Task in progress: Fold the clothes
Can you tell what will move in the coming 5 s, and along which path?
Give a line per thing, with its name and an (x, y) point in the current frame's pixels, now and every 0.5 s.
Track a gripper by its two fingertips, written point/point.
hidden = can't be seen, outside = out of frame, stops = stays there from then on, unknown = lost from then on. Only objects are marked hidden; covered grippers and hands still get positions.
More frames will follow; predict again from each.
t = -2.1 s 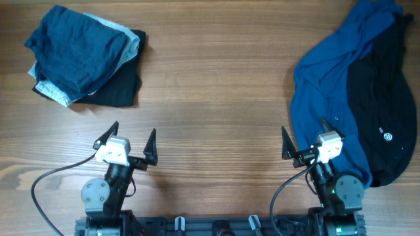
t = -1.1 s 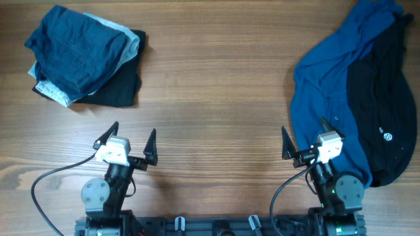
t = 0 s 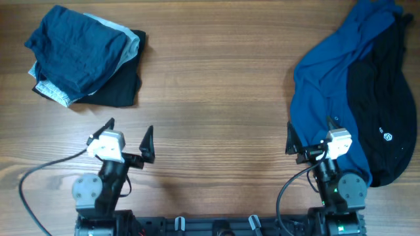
blue polo shirt: (337, 92) (337, 92) (337, 92) (337, 92) (336, 88) (319, 74) (268, 73) (260, 80) (260, 80) (260, 80) (248, 73)
robot's left gripper: (115, 118)/(150, 125) (122, 72)/(154, 73) (152, 83)/(178, 76) (170, 87)/(200, 86) (170, 89)/(200, 87) (175, 80)/(195, 79) (163, 74)/(186, 72) (180, 80)/(203, 81) (193, 105)/(209, 108) (193, 106)/(196, 106) (209, 113)/(211, 113)
robot's right gripper: (291, 122)/(325, 115) (287, 77)/(322, 73) (287, 89)/(316, 92) (316, 123)/(334, 138) (333, 131)/(333, 131) (278, 82)/(278, 82) (240, 43)/(241, 43) (275, 67)/(306, 72) (282, 82)/(307, 88) stops

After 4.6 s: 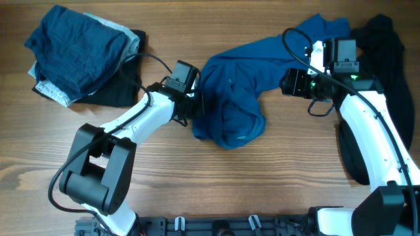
blue polo shirt: (260, 80) (245, 72) (230, 64) (224, 60) (224, 60) (219, 70) (211, 85) (206, 93) (212, 96) (224, 102) (224, 102)
robot's left gripper: (193, 111)/(204, 110) (211, 113)/(211, 113) (173, 27)/(175, 26) (180, 79)/(207, 81) (188, 96)/(201, 96) (180, 69)/(180, 69) (165, 57)/(166, 57) (173, 59)/(173, 59) (172, 63)/(172, 63) (148, 39)/(181, 41) (161, 86)/(184, 88)
robot's right gripper: (281, 83)/(305, 87) (281, 82)/(305, 86) (280, 80)/(304, 84) (280, 72)/(305, 76) (280, 72)/(305, 75) (282, 73)/(303, 78) (295, 78)/(313, 87) (261, 75)/(275, 81) (281, 62)/(282, 62) (318, 93)/(319, 93) (319, 87)/(320, 87)

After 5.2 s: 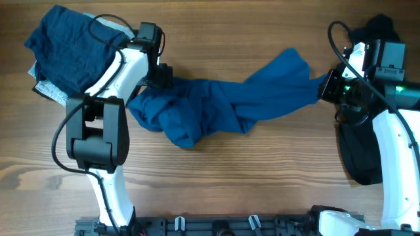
blue polo shirt: (224, 102) (223, 95) (224, 74) (228, 91) (231, 109) (231, 109) (231, 109) (233, 108) (233, 108) (233, 87) (233, 66)
robot's left gripper: (142, 84)/(167, 84) (164, 78)/(164, 78) (145, 22)/(145, 22) (143, 82)/(163, 84) (144, 84)/(161, 82) (143, 86)/(155, 83) (153, 87)/(153, 87) (123, 45)/(140, 41) (148, 96)/(164, 92) (140, 45)/(140, 45) outside
robot's right gripper: (319, 87)/(320, 87) (320, 86)/(320, 86) (324, 70)/(324, 70) (333, 73)/(333, 73) (333, 73)/(333, 73) (333, 73)/(334, 73) (333, 72)/(334, 72) (335, 64)/(336, 65) (335, 64)/(336, 65) (336, 62)/(336, 63) (392, 36)/(392, 36)

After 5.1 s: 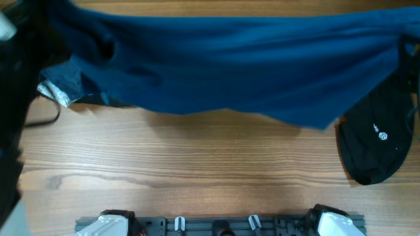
blue polo shirt: (233, 62) (234, 67) (231, 61) (228, 69) (227, 89) (231, 95) stops
robot's left gripper: outside outside outside (125, 58)/(125, 58) (129, 113)/(129, 113) (141, 75)/(141, 75) (127, 47)/(159, 38) (156, 25)/(184, 28) (167, 25)/(175, 26) (169, 22)/(169, 22) (149, 20)/(149, 20)
robot's right gripper: (403, 36)/(403, 36) outside (360, 8)/(360, 8) (352, 69)/(352, 69) (331, 126)/(331, 126) (327, 121)/(328, 121) (328, 94)/(348, 103) (327, 80)/(346, 87) (329, 82)/(348, 90) (333, 67)/(349, 73) (322, 68)/(335, 72)

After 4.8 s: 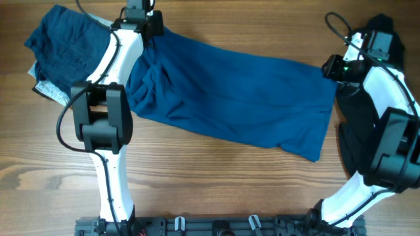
blue polo shirt: (232, 94) (232, 94) (232, 94) (229, 99) (226, 105) (224, 107) (230, 105) (240, 101) (240, 99) (227, 98) (226, 98)
robot's left gripper: (150, 20)/(150, 20) (149, 21)/(149, 21) (148, 25)/(148, 25) (139, 36)/(139, 36) (134, 65)/(134, 65) (120, 81)/(152, 80) (117, 53)/(149, 46) (116, 53)/(148, 46) (116, 48)/(148, 40) stops
robot's right gripper: (322, 68)/(335, 73) (322, 68)/(334, 72) (327, 76)/(327, 77) (326, 81)/(327, 81) (319, 112)/(320, 112) (323, 116)/(339, 127) (310, 129)/(322, 137) (331, 110)/(331, 110) (352, 90)/(353, 90) (267, 93)/(268, 93) (249, 84)/(267, 84)

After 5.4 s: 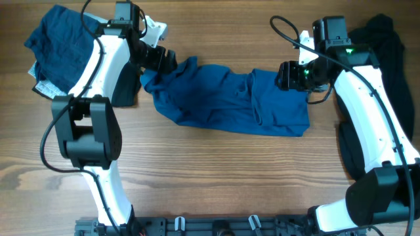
blue polo shirt: (226, 98) (221, 98) (238, 101) (256, 104) (253, 103) (251, 102) (250, 102) (260, 107) (270, 111) stops
robot's left gripper: (153, 60)/(176, 66) (147, 63)/(147, 63) (236, 52)/(236, 52) (284, 70)/(285, 70) (231, 30)/(263, 35) (137, 19)/(169, 11) (136, 19)/(169, 12) (136, 19)/(169, 12) (136, 21)/(169, 13) (197, 56)/(229, 62) (240, 94)/(251, 104)
robot's right gripper: (276, 81)/(296, 83) (293, 79)/(314, 83) (315, 76)/(333, 83) (332, 59)/(351, 66) (333, 66)/(350, 75) (250, 108)/(263, 104) (247, 107)/(252, 104) (278, 107)/(278, 107) (291, 104)/(314, 110) (310, 76)/(332, 86) (321, 72)/(342, 82)

